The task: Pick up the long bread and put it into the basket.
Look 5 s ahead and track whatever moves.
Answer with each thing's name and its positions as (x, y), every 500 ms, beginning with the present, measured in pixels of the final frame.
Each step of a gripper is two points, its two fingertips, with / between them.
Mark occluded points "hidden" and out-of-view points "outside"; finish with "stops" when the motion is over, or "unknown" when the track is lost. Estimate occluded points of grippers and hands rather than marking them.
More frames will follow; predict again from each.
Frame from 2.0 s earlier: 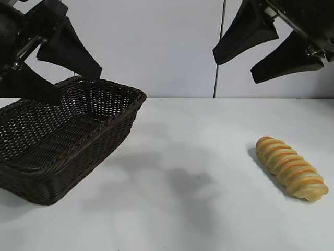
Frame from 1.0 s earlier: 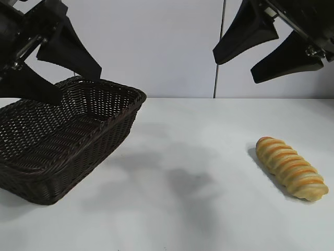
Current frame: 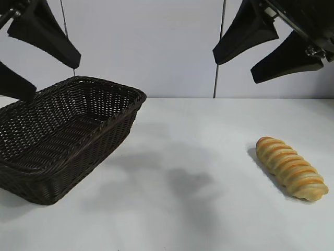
dark wicker basket: (63, 138) (63, 138) (63, 138) (63, 138) (63, 138) (63, 138) (65, 138) (69, 137) (72, 136) (87, 132) (105, 127)
left gripper: (78, 64)/(32, 97) (39, 86)/(1, 112) (17, 102)/(0, 121) (12, 104)/(0, 123) (9, 109)/(0, 128) (13, 127)/(0, 142) (12, 136)/(0, 148) (10, 143)/(0, 150) (8, 150)/(0, 153) (18, 145)/(9, 148) (30, 137)/(20, 141)

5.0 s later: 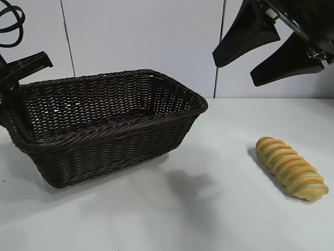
dark wicker basket: (106, 127) (103, 140) (126, 141) (125, 151) (124, 154) stops
left gripper: (31, 136)/(21, 140) (33, 134)/(22, 138) (61, 131)/(50, 135) (63, 140)/(52, 144) (70, 139)/(39, 146) (69, 115)/(32, 126) (64, 86)/(24, 102) (65, 67)/(25, 88) (79, 72)/(40, 97) (88, 97)/(49, 122) (91, 104)/(52, 129)
right gripper: (216, 61)/(253, 80) (216, 61)/(253, 80) (216, 61)/(253, 80) (216, 61)/(253, 80) (216, 61)/(253, 80) (216, 61)/(253, 80) (216, 61)/(253, 80) (216, 61)/(253, 80) (216, 61)/(253, 80) (216, 61)/(253, 80) (226, 73)/(265, 89)

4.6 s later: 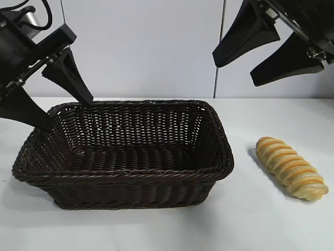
long ridged bread: (291, 168) (291, 168) (291, 168) (291, 168) (291, 168) (291, 168) (294, 160) (294, 125) (288, 95) (263, 93) (208, 92)
right gripper: (216, 61)/(253, 80) (238, 78)/(278, 92) (291, 97)/(333, 98) (283, 124)/(324, 124) (276, 151)/(314, 150) (278, 161)/(305, 159) (283, 154)/(302, 152) (284, 117)/(301, 116) (277, 86)/(296, 87) (252, 84)/(270, 85) (199, 84)/(216, 85)

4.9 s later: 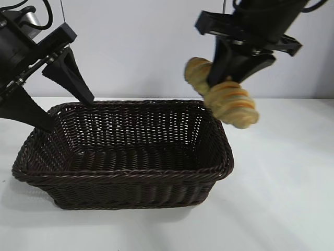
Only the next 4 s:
long ridged bread: (221, 93) (170, 91) (163, 109) (158, 129) (154, 148) (152, 156) stops
right gripper: (211, 84)/(229, 85) (162, 84)/(180, 85) (155, 104)/(172, 104) (155, 105)/(179, 105) (159, 94)/(195, 95) (184, 85)/(225, 90) (208, 81)/(249, 89) stops

